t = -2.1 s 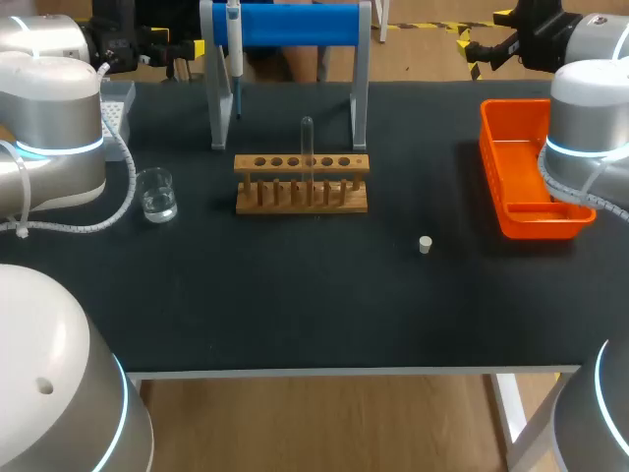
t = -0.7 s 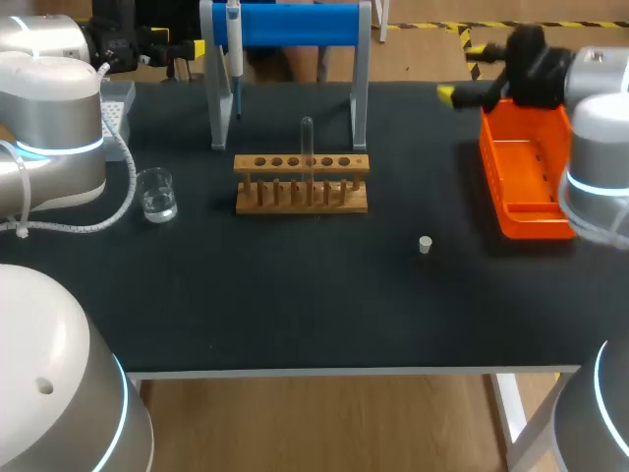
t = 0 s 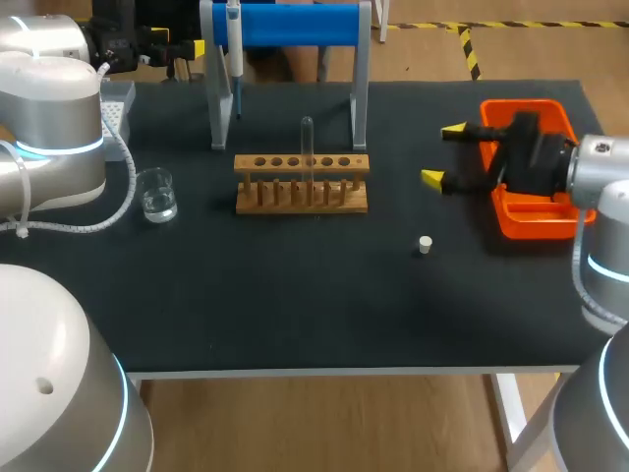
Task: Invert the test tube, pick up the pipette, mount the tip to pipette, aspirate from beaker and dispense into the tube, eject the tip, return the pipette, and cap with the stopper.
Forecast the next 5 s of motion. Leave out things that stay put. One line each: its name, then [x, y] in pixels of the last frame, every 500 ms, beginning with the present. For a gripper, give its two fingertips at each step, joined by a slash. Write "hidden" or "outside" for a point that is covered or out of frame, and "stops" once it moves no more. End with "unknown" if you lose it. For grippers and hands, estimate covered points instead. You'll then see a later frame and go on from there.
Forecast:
robot's left gripper: [170, 34]/[202, 44] [170, 34]/[202, 44] [184, 51]/[216, 65] [218, 125]/[253, 149] [227, 150]/[264, 176] stops
robot's right gripper: [420, 173]/[437, 136] [408, 177]/[428, 141] [408, 178]/[427, 141] [408, 178]/[427, 141] [408, 178]/[427, 141] [399, 175]/[416, 138] [357, 152]/[363, 115] [328, 141]/[328, 107] [307, 144]/[304, 112] [303, 150]/[300, 118] [298, 148]/[296, 123]

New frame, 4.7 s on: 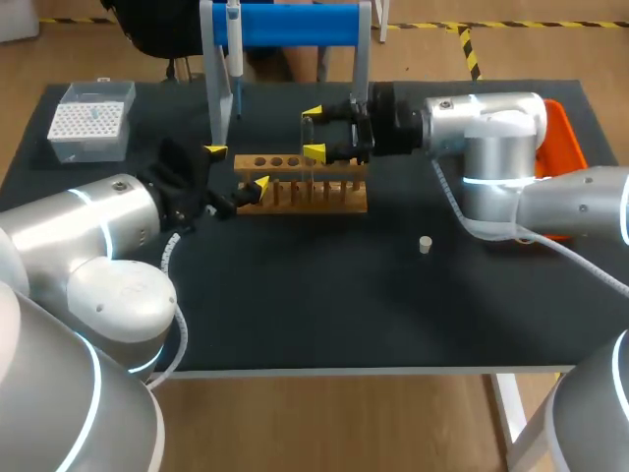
clear glass test tube: [309, 159] [309, 159] [309, 159] [309, 158] [310, 150] [309, 144] [309, 138] [312, 133] [317, 130] [321, 127] [324, 128]
robot's right gripper: [300, 149]/[298, 120] [296, 148]/[295, 125] [291, 142]/[290, 129] [290, 139]/[290, 132] [291, 130]/[291, 123] [290, 123]/[290, 117] [289, 117]/[289, 110] [290, 107]/[290, 100] [300, 101]/[299, 93] stops

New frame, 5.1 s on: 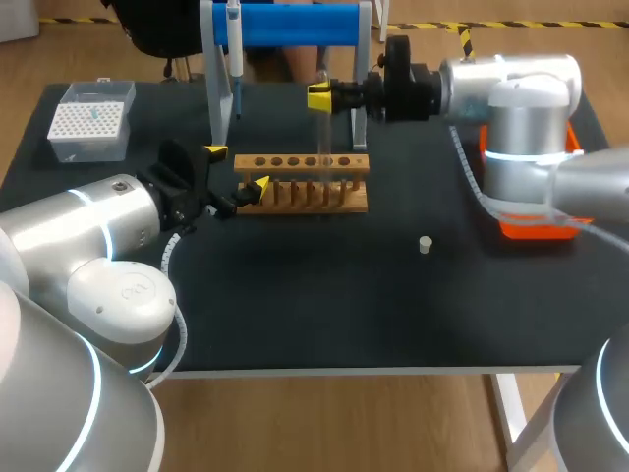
clear glass test tube: [324, 128] [329, 127] [334, 130] [338, 135] stops
robot's left gripper: [228, 151]/[265, 177] [228, 151]/[265, 177] [228, 151]/[265, 177] [228, 151]/[265, 177] [228, 151]/[265, 177] [228, 152]/[265, 177] [228, 152]/[265, 177] [235, 129]/[270, 165] [237, 112]/[259, 159] [238, 101]/[249, 155] [247, 101]/[255, 157]
robot's right gripper: [304, 99]/[304, 94] [308, 87]/[308, 88] [312, 94]/[312, 100] [314, 92]/[315, 101] [315, 99]/[315, 108] stops

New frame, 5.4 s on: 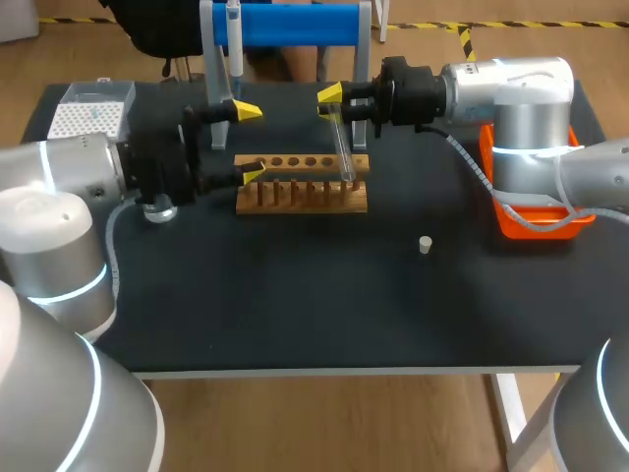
robot's left gripper: [261, 117]/[264, 165] [285, 119]/[284, 160] [326, 126]/[322, 168] [349, 131]/[345, 172] [357, 135]/[353, 167] [356, 141]/[354, 161] [355, 144]/[354, 156] stops
robot's right gripper: [315, 99]/[315, 109] [315, 99]/[315, 109] [315, 99]/[315, 109] [315, 99]/[315, 109] [315, 99]/[315, 109] [315, 99]/[315, 109] [315, 99]/[314, 109] [315, 95]/[314, 112] [315, 82]/[314, 124] [350, 96]/[351, 124] [366, 111]/[370, 115]

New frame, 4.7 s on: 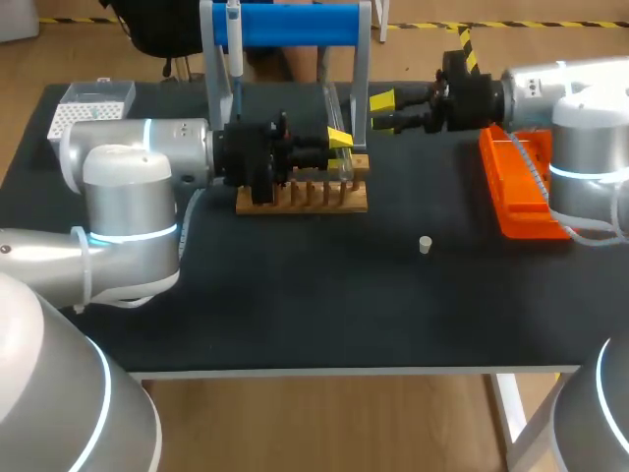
robot's left gripper: [353, 145]/[352, 154] [353, 145]/[352, 154] [353, 145]/[352, 154] [353, 145]/[352, 154] [353, 145]/[352, 154] [353, 145]/[352, 154] [353, 145]/[352, 154] [353, 145]/[352, 154] [353, 145]/[352, 154] [353, 145]/[352, 154] [345, 132]/[345, 143]
robot's right gripper: [366, 104]/[367, 123] [366, 122]/[375, 116] [364, 153]/[373, 126] [349, 171]/[359, 141] [345, 177]/[357, 148] [345, 182]/[358, 153] [343, 186]/[357, 156] [339, 190]/[354, 159] stops

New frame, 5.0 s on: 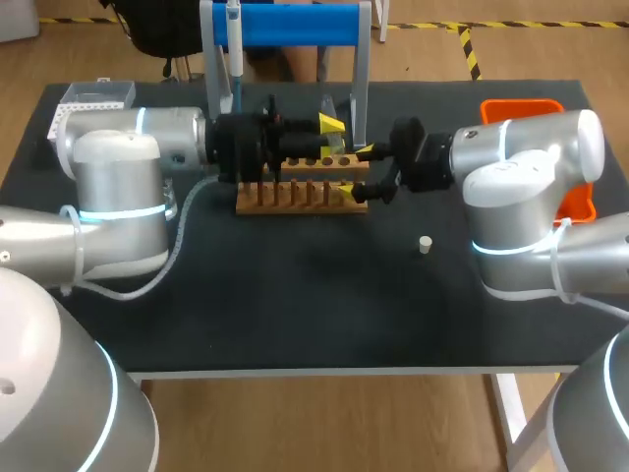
clear glass test tube: [332, 125] [330, 113] [323, 110] [319, 109] [313, 108] [313, 113] [312, 116] [311, 119] [311, 121] [310, 124] [309, 129]
robot's left gripper: [345, 132]/[345, 143] [340, 109]/[340, 121] [333, 93]/[335, 104] [328, 91]/[332, 100] [322, 83]/[325, 91] [321, 87]/[324, 95] [319, 89]/[322, 96] [319, 93]/[322, 100] [319, 96]/[321, 103] [317, 100]/[320, 107] [316, 105]/[318, 112]

